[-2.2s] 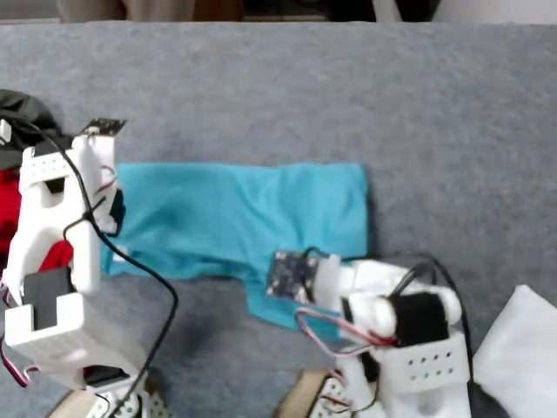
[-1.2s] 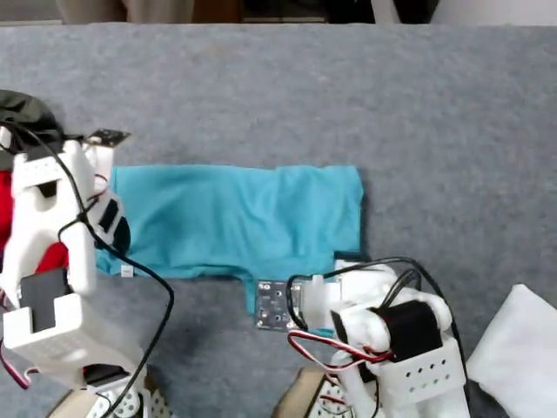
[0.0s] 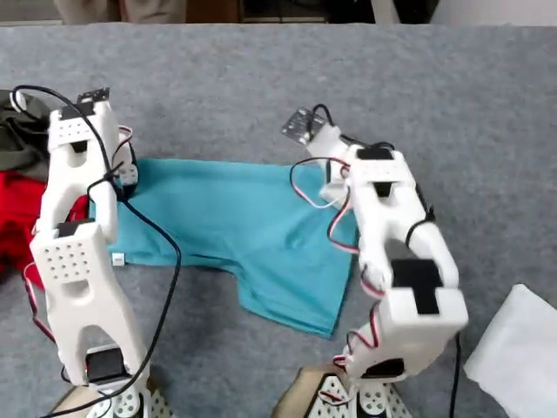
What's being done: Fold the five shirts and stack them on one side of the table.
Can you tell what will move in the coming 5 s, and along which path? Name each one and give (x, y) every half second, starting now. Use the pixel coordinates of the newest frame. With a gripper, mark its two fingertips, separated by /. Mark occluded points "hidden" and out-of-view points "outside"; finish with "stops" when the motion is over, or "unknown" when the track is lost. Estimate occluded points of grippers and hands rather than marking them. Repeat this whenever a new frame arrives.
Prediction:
left gripper: (126, 199)/(113, 199) (118, 185)/(104, 187) (123, 208)/(108, 209) (120, 236)/(107, 236) (104, 249)/(93, 248) (101, 244)/(92, 244) (104, 249)/(95, 249) (104, 249)/(95, 249) (102, 249)/(93, 249) stops
right gripper: (347, 194)/(339, 202) (355, 187)/(348, 196) (354, 209)/(346, 219) (335, 248)/(330, 258) (306, 284)/(305, 294) (301, 300)/(301, 310) (332, 298)/(330, 308) (334, 303)/(332, 313) (312, 298)/(311, 309) (289, 294)/(290, 305) (275, 285)/(276, 297)

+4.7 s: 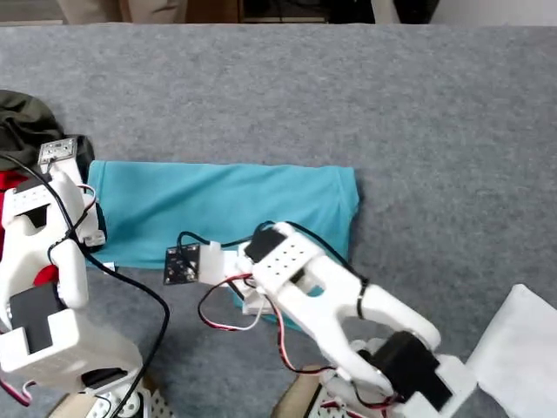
right gripper: (279, 289)/(280, 301) (273, 283)/(274, 294) (280, 274)/(279, 286) (286, 268)/(285, 280) (286, 297)/(287, 308) (282, 300)/(283, 311) (282, 285)/(282, 296) (282, 272)/(282, 283) (280, 266)/(279, 277) (283, 260)/(281, 272) (284, 260)/(282, 272)

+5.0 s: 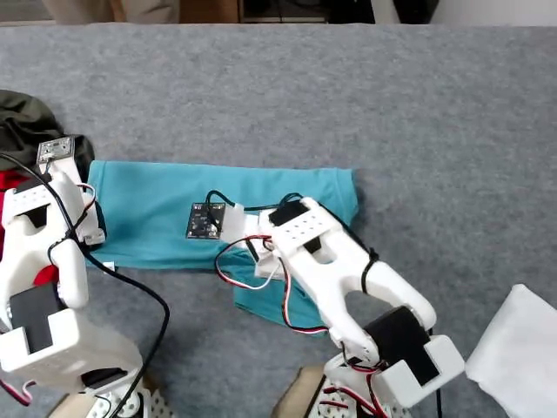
right gripper: (284, 260)/(282, 272) (284, 261)/(282, 273) (285, 259)/(283, 270) (285, 260)/(283, 272) (281, 269)/(280, 284) (276, 285)/(278, 306) (281, 295)/(285, 320) (290, 301)/(293, 324) (294, 308)/(296, 324) (290, 300)/(291, 307) (285, 268)/(286, 275)

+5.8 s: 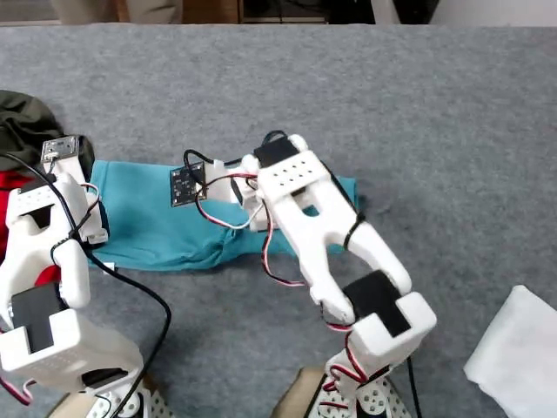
left gripper: (102, 246)/(92, 247) (102, 246)/(92, 247) (102, 246)/(92, 247) (102, 246)/(92, 247) (102, 246)/(92, 247) (102, 246)/(92, 247) (105, 250)/(95, 251) (99, 235)/(87, 237) (94, 216)/(76, 219) (102, 228)/(84, 228) (97, 226)/(90, 226)
right gripper: (278, 218)/(278, 225) (272, 200)/(272, 208) (287, 189)/(286, 212) (301, 237)/(298, 259) (309, 216)/(304, 235) (307, 169)/(301, 185) (341, 193)/(332, 208) (370, 221)/(359, 235) (382, 243)/(369, 257) stops

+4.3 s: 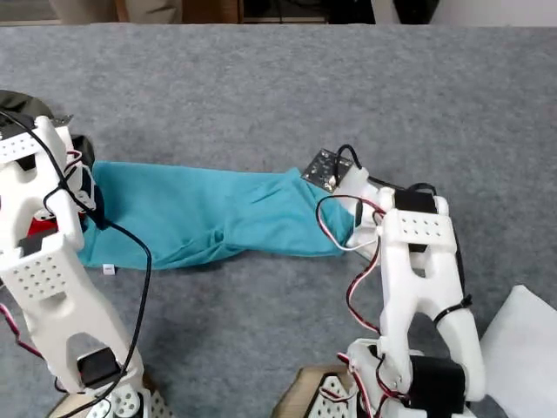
teal shirt: (218, 213) (217, 213) (219, 212) (241, 212) (268, 211) (287, 211) (288, 215) stops
left gripper: (104, 229)/(82, 228) (99, 227)/(87, 227) (104, 208)/(97, 209) (162, 180)/(154, 179) (268, 195)/(260, 192) (339, 214)/(331, 210) (333, 214)/(318, 208) (235, 174)/(221, 169) (187, 186)/(174, 184) (184, 186)/(171, 185) (181, 184)/(169, 183)
right gripper: (379, 248)/(367, 261) (381, 246)/(369, 259) (393, 238)/(379, 249) (441, 267)/(423, 270) (447, 267)/(428, 270) (447, 267)/(428, 270) (446, 267)/(427, 270) (427, 254)/(409, 258) (365, 214)/(350, 224) (311, 215)/(298, 225) (315, 219)/(303, 229)

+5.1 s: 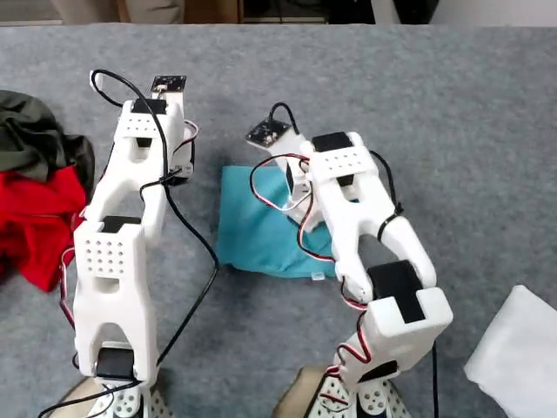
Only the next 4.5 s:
left gripper: (180, 184)/(168, 182) (180, 184)/(168, 182) (181, 184)/(169, 183) (182, 185)/(170, 183) (187, 185)/(174, 183) (206, 183)/(193, 181) (225, 182)/(213, 179) (230, 179)/(214, 176) (226, 176)/(204, 173) (234, 179)/(211, 175)
right gripper: (319, 219)/(306, 230) (358, 248)/(346, 259) (362, 251)/(350, 261) (366, 254)/(354, 264) (370, 252)/(358, 262) (373, 230)/(360, 240) (376, 208)/(362, 218) (378, 223)/(364, 230) (381, 262)/(364, 266) (351, 273)/(335, 271)

